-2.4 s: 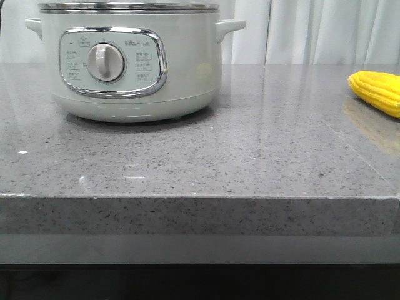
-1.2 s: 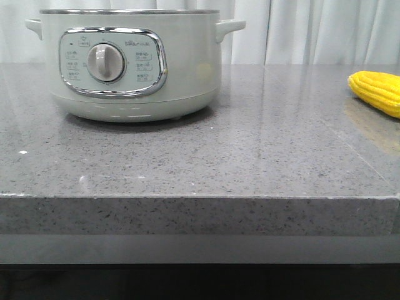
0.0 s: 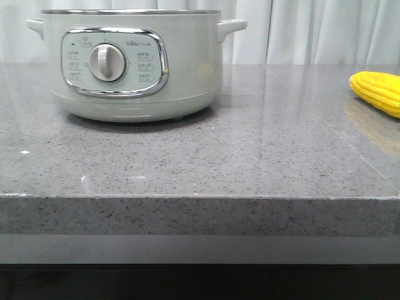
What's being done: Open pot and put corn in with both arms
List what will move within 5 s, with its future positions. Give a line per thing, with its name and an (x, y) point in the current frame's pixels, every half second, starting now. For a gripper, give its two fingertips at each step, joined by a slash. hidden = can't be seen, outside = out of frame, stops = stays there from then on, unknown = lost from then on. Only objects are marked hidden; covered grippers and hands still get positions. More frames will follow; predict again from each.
yellow corn cob: (382, 94) (382, 94) (382, 94) (381, 94) (379, 93) (385, 31) hidden hidden hidden (156, 7) hidden
robot's right gripper: outside outside outside (374, 80)/outside (377, 89)/outside (390, 41)/outside outside outside outside (162, 9)/(187, 11) (158, 5)/(191, 8)

